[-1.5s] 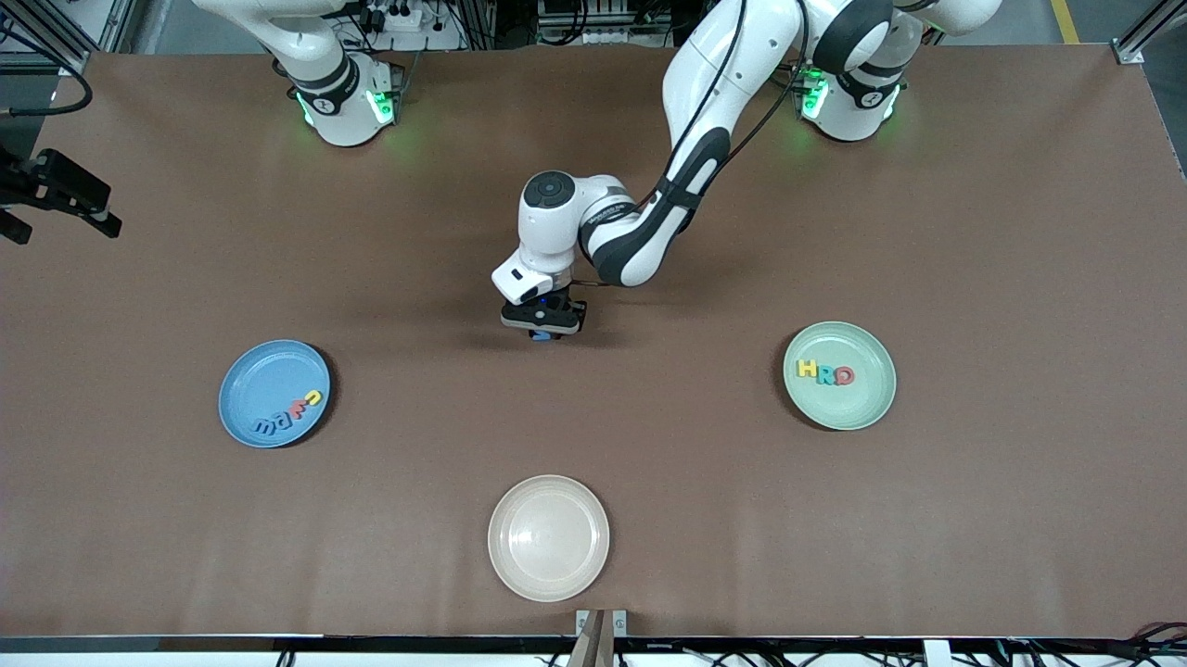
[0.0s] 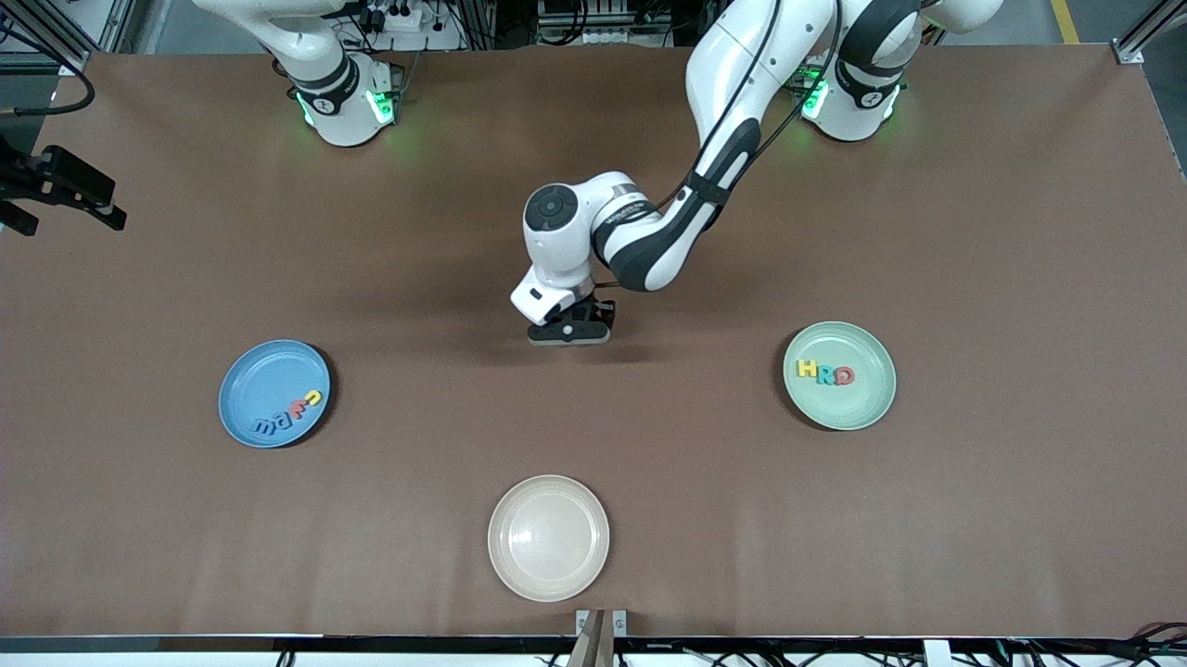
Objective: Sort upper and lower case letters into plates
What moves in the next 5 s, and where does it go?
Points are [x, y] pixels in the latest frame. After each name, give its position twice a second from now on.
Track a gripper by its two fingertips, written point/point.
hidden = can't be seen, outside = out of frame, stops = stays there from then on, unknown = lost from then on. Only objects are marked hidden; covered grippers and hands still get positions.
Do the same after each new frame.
robot's left gripper: [567, 336]/[586, 335] [661, 343]/[681, 344] [762, 339]/[782, 344] [833, 353]/[854, 361] [863, 361]/[884, 367] [863, 359]/[885, 365] [853, 356]/[905, 371] [911, 358]/[979, 364] [976, 366]/[1044, 360] [1043, 312]/[1109, 287] [1063, 294]/[1128, 265]

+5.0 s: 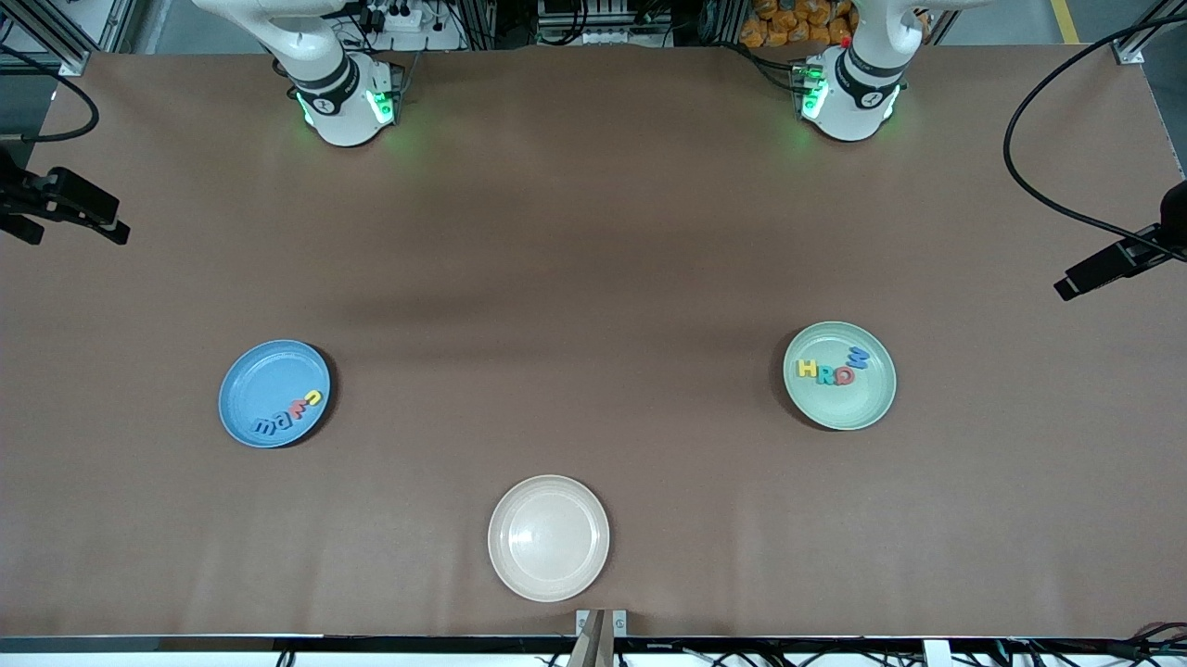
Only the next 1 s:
robot's left gripper: [1063, 294]/[1128, 265] [995, 282]/[1069, 273] [970, 263]/[1047, 259]

